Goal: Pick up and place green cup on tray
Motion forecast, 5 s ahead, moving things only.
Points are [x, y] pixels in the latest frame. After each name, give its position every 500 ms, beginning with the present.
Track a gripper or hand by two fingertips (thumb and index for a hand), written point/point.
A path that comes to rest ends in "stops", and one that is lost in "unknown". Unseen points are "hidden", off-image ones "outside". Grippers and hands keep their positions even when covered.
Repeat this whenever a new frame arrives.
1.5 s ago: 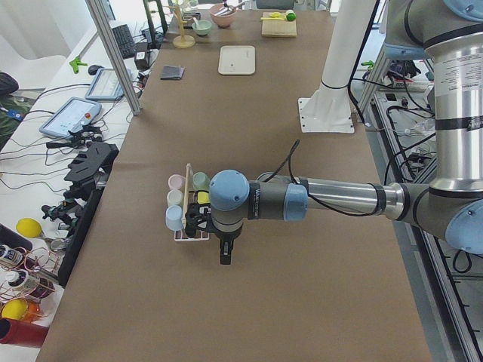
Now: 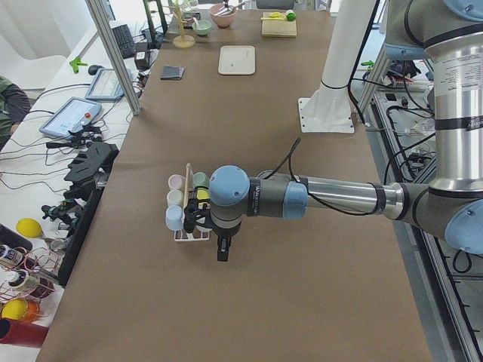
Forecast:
robot's left gripper: [223, 254]/[226, 226] [223, 254]/[227, 226] [221, 249]/[226, 222] [217, 245]/[223, 219] [211, 238]/[221, 213] [202, 220]/[215, 198] [203, 189]/[220, 174] [209, 171]/[228, 163] [204, 163]/[226, 162] [202, 165]/[224, 172] [189, 156]/[209, 169]
robot's right gripper: [227, 8]/[229, 3] [227, 8]/[228, 2] [226, 8]/[228, 2] [226, 8]/[228, 2] [227, 8]/[228, 3] [227, 8]/[229, 2] [227, 7]/[228, 2] [227, 8]/[228, 2] [226, 9]/[226, 3] [220, 14]/[221, 8] [221, 30]/[225, 23]

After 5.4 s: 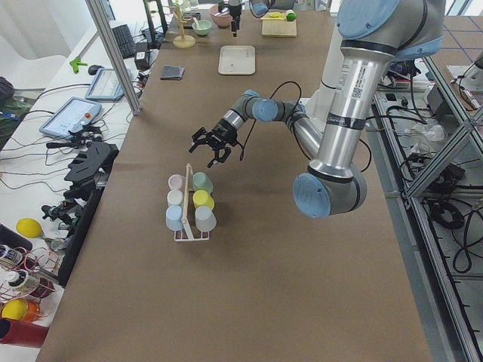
cream rectangular tray: [237, 60] [237, 60] [237, 60] [237, 60] [237, 60] [237, 61] [236, 61] [231, 67] [222, 78] [228, 100] [231, 113]
person's hand: outside [11, 107]/[7, 112] [15, 108]/[13, 111] [22, 110]/[24, 111] [28, 111]/[34, 110] stops
robot's left gripper: [190, 154]/[207, 167] [193, 163]/[208, 177] [195, 170]/[210, 183] [195, 175]/[210, 188] [195, 178]/[209, 191] [195, 180]/[209, 193] [195, 181]/[209, 194] [196, 181]/[209, 194] [196, 182]/[208, 194] [196, 182]/[205, 192] [194, 181]/[203, 190]
robot's right gripper: [235, 37]/[238, 31] [243, 40]/[244, 34] [240, 46]/[241, 40] [241, 48]/[242, 43] [242, 49]/[242, 45] [243, 48]/[243, 47] [242, 46]/[242, 46] [232, 47]/[232, 47] [228, 62]/[228, 62] [231, 83]/[231, 83] [236, 93]/[236, 92]

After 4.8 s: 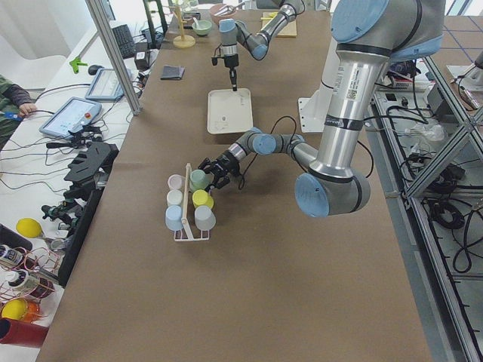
green cup: [199, 180] [199, 179] [199, 175] [199, 167] [196, 149] [199, 125] [202, 111] [205, 106] [214, 98] [226, 88] [229, 94]
robot's left gripper: [195, 181]/[204, 191] [194, 179]/[203, 189] [195, 177]/[204, 187] [195, 169]/[204, 178] [193, 151]/[201, 162] [194, 122]/[201, 133] [199, 102]/[205, 115] [202, 98]/[207, 111] [211, 88]/[217, 99] [223, 78]/[231, 85] [230, 78]/[239, 81]
robot's right gripper: [234, 90]/[234, 90] [238, 94]/[238, 94] [231, 79]/[233, 76] [225, 49]/[227, 45] [240, 24]/[240, 18] [245, 20]/[243, 14] [238, 17]/[237, 10] [240, 13]/[240, 7] stops

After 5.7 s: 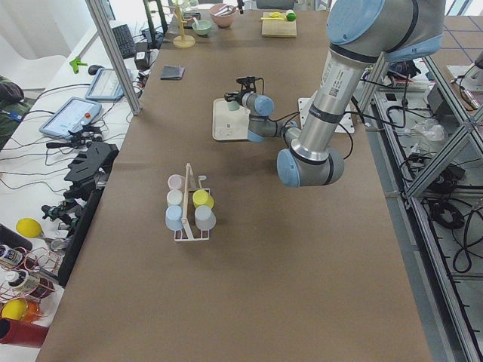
green cup: [233, 102] [233, 105] [234, 108] [234, 112] [234, 112] [234, 112] [234, 112] [234, 112] [234, 112] hidden hidden
robot's left gripper: [227, 94]/[237, 93] [222, 98]/[232, 96] [225, 100]/[235, 98] [227, 100]/[237, 97] [227, 101]/[237, 98] [224, 105]/[239, 100] [224, 105]/[240, 100] [220, 91]/[236, 86] [200, 92]/[216, 90] [182, 94]/[198, 99] [171, 113]/[189, 113]

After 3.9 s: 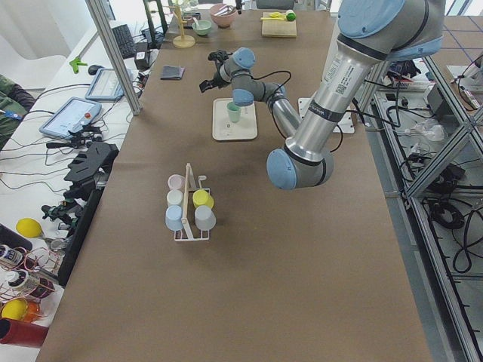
robot's left gripper: [202, 92]/[218, 89] [184, 94]/[199, 98] [172, 110]/[189, 111] [172, 151]/[190, 139] [186, 200]/[198, 177] [202, 255]/[212, 228] [219, 278]/[226, 250] [219, 277]/[226, 249] [220, 279]/[227, 250] [222, 281]/[229, 252] [225, 283]/[231, 254]
robot's right gripper: [241, 15]/[241, 8] [241, 15]/[241, 8] [239, 14]/[239, 8] [236, 13]/[236, 6] [235, 11]/[234, 3] stops

